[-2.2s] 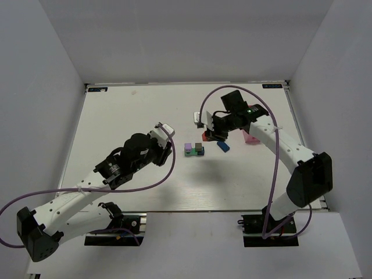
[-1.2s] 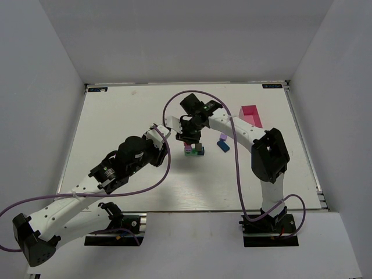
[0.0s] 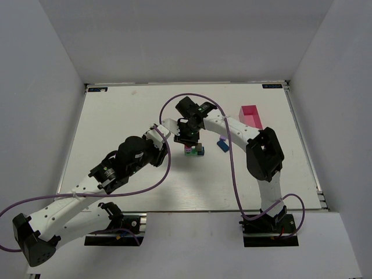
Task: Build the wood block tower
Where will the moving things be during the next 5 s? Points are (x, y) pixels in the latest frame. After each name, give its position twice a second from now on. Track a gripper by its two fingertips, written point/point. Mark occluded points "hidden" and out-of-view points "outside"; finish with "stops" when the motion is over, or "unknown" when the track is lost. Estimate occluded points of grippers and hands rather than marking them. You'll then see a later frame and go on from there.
left gripper: (167, 151)/(158, 164) (167, 151)/(158, 164) (167, 151)/(158, 164) (167, 151)/(158, 164) (167, 151)/(158, 164) (167, 151)/(158, 165) (167, 151)/(157, 165) (169, 150)/(158, 166) (173, 148)/(163, 164) stops
right gripper: (189, 146)/(189, 140) (189, 146)/(189, 140) (189, 146)/(189, 140) (189, 146)/(189, 140) (189, 148)/(190, 140) (190, 151)/(192, 139) (195, 147)/(198, 135) (210, 139)/(216, 128) (217, 142)/(224, 134) (222, 143)/(230, 138) (221, 138)/(230, 133)

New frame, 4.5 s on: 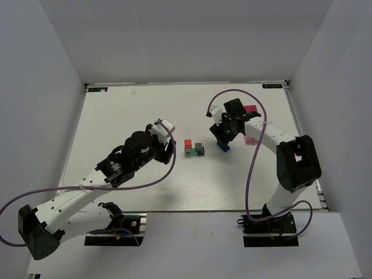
right gripper: (222, 144)/(230, 138) (221, 139)/(230, 134) (220, 135)/(230, 131) (220, 139)/(231, 135) (219, 139)/(230, 136) (218, 139)/(228, 135) (217, 137)/(227, 135) stops

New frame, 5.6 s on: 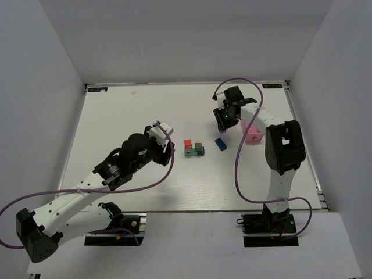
purple cube block: (223, 130) (211, 125) (203, 131) (201, 138) (199, 142) stops
right gripper: (220, 131)/(227, 128) (210, 126)/(214, 123) (203, 133)/(205, 128) (201, 140)/(202, 135) (200, 144)/(201, 138) stops

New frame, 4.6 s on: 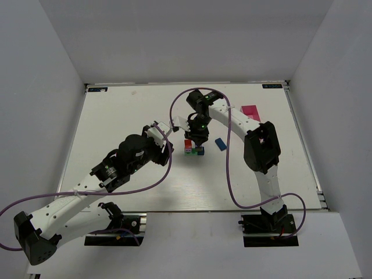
left gripper: (173, 149)/(163, 164) (173, 149)/(163, 164) (173, 149)/(163, 164) (173, 149)/(163, 164) (173, 149)/(163, 164) (173, 149)/(163, 164) (173, 149)/(163, 164) (173, 149)/(163, 164) (172, 149)/(162, 164) (175, 147)/(166, 163) (179, 142)/(171, 159)
right gripper: (198, 145)/(199, 139) (198, 145)/(199, 139) (198, 145)/(199, 139) (198, 146)/(199, 140) (198, 146)/(199, 140) (198, 147)/(199, 140) (200, 151)/(200, 138) (203, 150)/(204, 137) (217, 144)/(221, 135) (220, 142)/(227, 137) (219, 146)/(226, 141)

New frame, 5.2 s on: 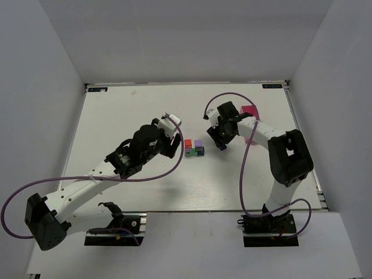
blue rectangular block: (221, 144) (221, 144) (221, 143) (216, 138) (205, 134) (200, 137) (199, 139) (199, 140) stops
left gripper: (180, 141)/(172, 157) (179, 142)/(171, 159) (179, 143)/(170, 159) (177, 144)/(168, 160) (177, 144)/(167, 160) (174, 144)/(164, 160) stops
right gripper: (219, 147)/(226, 142) (219, 148)/(226, 143) (219, 146)/(226, 142) (215, 142)/(219, 137) (206, 138)/(205, 131) (201, 140)/(201, 134) (200, 141)/(200, 135) (200, 143)/(200, 136) stops

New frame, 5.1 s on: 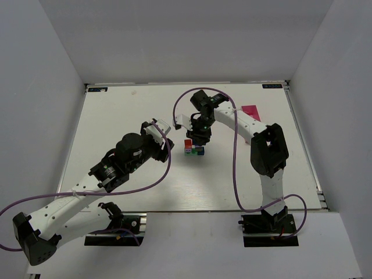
right gripper: (200, 145)/(200, 138) (200, 145)/(200, 138) (200, 145)/(200, 138) (200, 145)/(200, 138) (200, 147)/(201, 136) (203, 148)/(204, 134) (208, 144)/(210, 135) (210, 139)/(212, 136) (209, 141)/(211, 139) stops

